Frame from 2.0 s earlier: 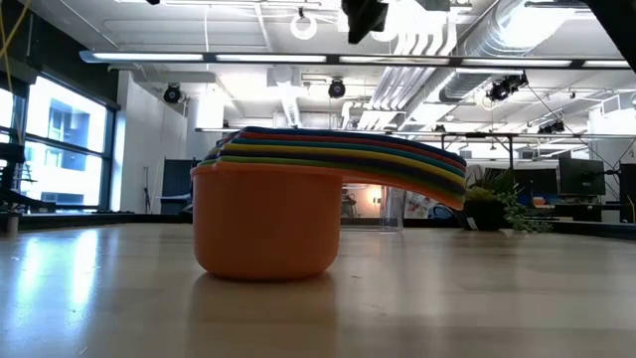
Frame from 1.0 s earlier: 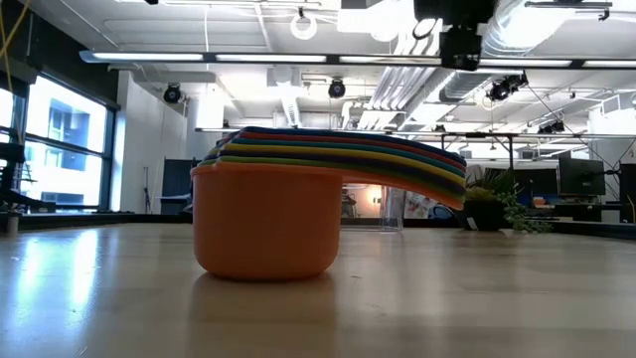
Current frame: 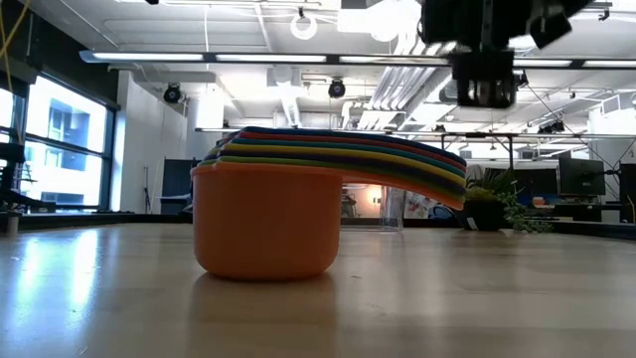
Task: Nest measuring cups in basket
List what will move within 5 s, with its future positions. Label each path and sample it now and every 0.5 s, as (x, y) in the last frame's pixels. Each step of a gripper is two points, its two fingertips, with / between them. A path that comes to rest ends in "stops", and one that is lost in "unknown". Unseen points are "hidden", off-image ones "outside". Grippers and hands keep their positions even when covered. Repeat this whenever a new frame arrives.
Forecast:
stack of colorful measuring cups: (302, 199) (302, 199) (302, 199) (302, 199) (302, 199) (302, 198) (281, 198) (274, 198) stops
robot's right gripper: outside/(442, 51) (454, 55)/(457, 112) (446, 3)/(439, 70) (417, 74)/(413, 120) (388, 97)/(381, 136) (381, 101)/(377, 146) (361, 91)/(365, 134) (365, 97)/(375, 144) (355, 86)/(368, 139) (325, 62)/(348, 115) (328, 75)/(354, 132)

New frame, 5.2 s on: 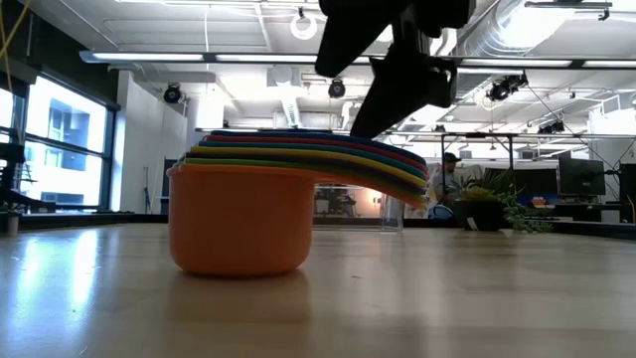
stack of colorful measuring cups: (274, 198) (274, 198) (274, 198) (274, 198) (273, 197) (274, 196) (270, 195) (270, 190) (266, 159) (261, 127) (279, 99)
robot's right gripper: (326, 81)/(356, 142) (316, 132)/(344, 170) (308, 170)/(340, 194) (325, 208)/(354, 219) (336, 211)/(351, 217) (331, 208)/(348, 215) (328, 206)/(346, 214) (325, 205)/(343, 213) (321, 165)/(338, 175) (295, 123)/(312, 134) (315, 85)/(324, 93)

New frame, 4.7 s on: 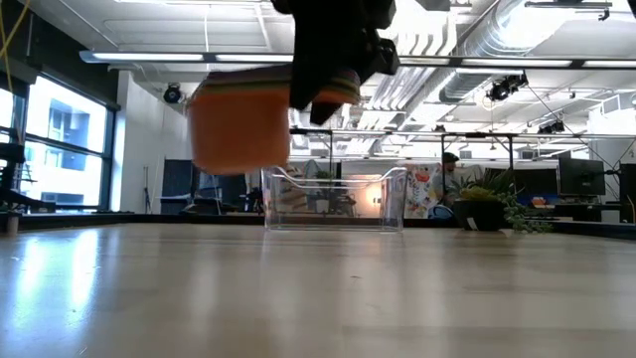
stack of colorful measuring cups: (258, 114) (292, 88) (306, 97) (321, 135) (332, 167) (334, 189) (335, 200) (337, 204) stops
robot's right gripper: (297, 112)/(312, 122) (323, 87)/(330, 93) (332, 97)/(335, 102) (343, 129)/(345, 134) (350, 169)/(353, 173) (350, 193)/(353, 197) (351, 198)/(355, 201) (349, 197)/(355, 201) (346, 190)/(356, 197) (339, 159)/(349, 170) (314, 120)/(323, 133)

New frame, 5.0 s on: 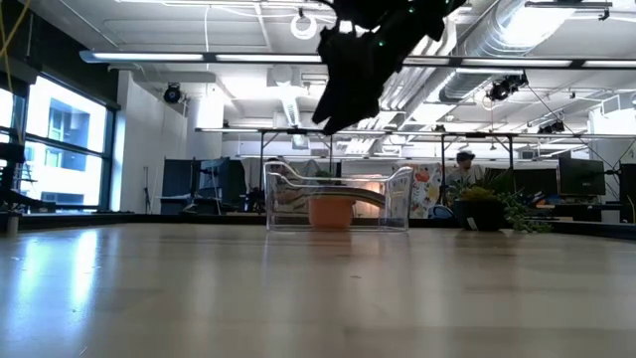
robot's right gripper: (314, 120)/(323, 133) (272, 155)/(288, 166) (272, 162)/(289, 171) (273, 159)/(289, 170) (276, 40)/(287, 64) (397, 22)/(391, 51) (484, 61)/(469, 87) (496, 125)/(481, 141) stops

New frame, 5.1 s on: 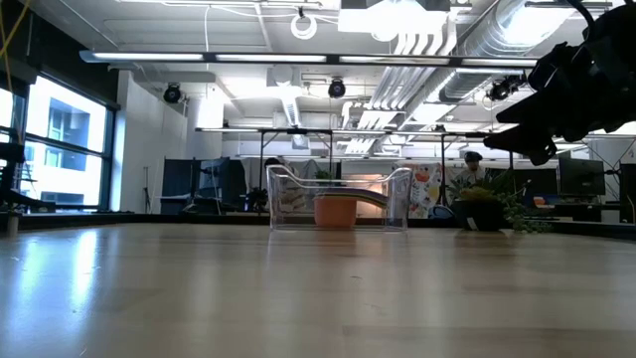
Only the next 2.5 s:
robot's left gripper: outside outside (148, 47)/(135, 37) (146, 56)/(133, 46) stops

